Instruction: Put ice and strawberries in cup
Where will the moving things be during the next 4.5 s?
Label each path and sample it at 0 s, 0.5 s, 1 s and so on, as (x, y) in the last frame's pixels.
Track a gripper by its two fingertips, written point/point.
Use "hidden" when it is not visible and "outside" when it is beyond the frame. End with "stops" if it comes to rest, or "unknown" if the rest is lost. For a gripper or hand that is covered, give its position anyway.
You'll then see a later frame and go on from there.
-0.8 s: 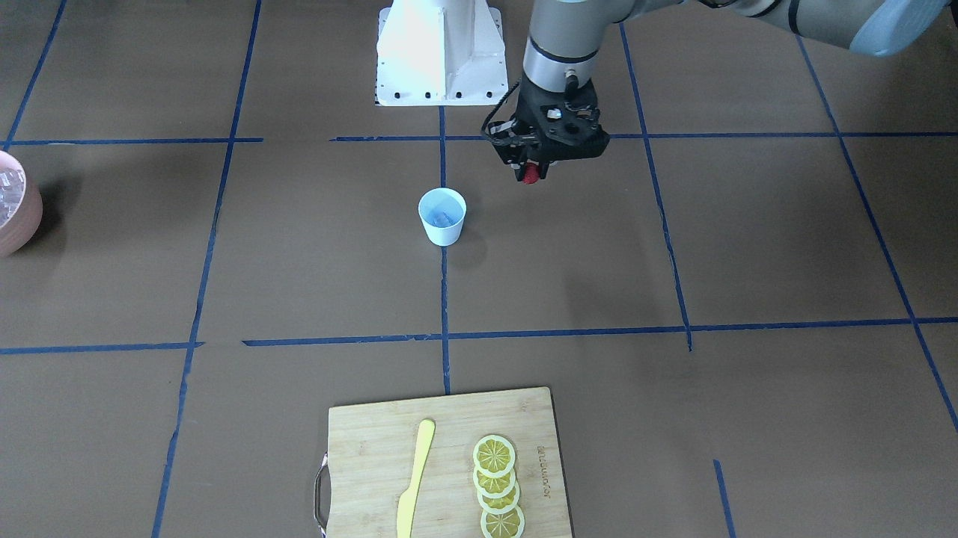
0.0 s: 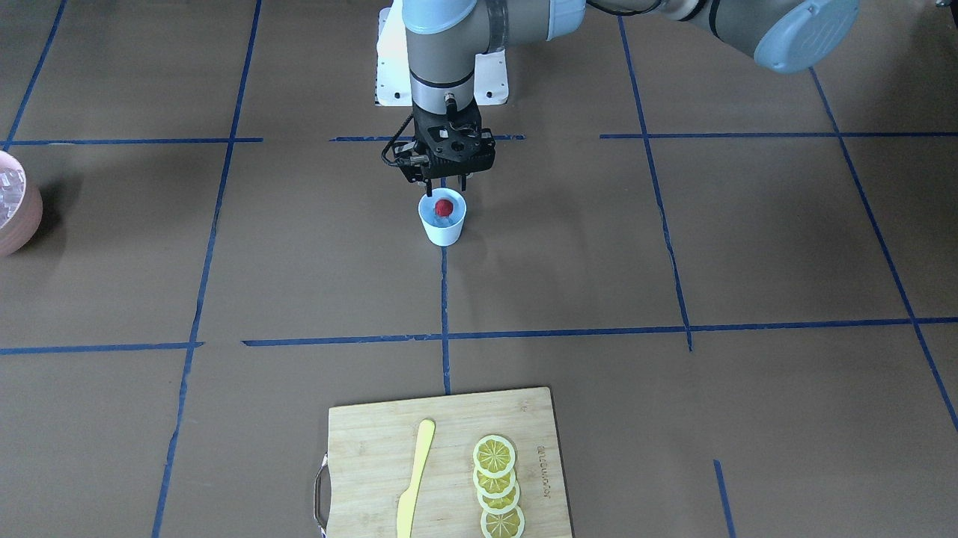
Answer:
robot gripper: (428, 194)/(463, 190) (491, 202)/(539, 203) (554, 209)/(615, 215) outside outside outside outside outside outside outside

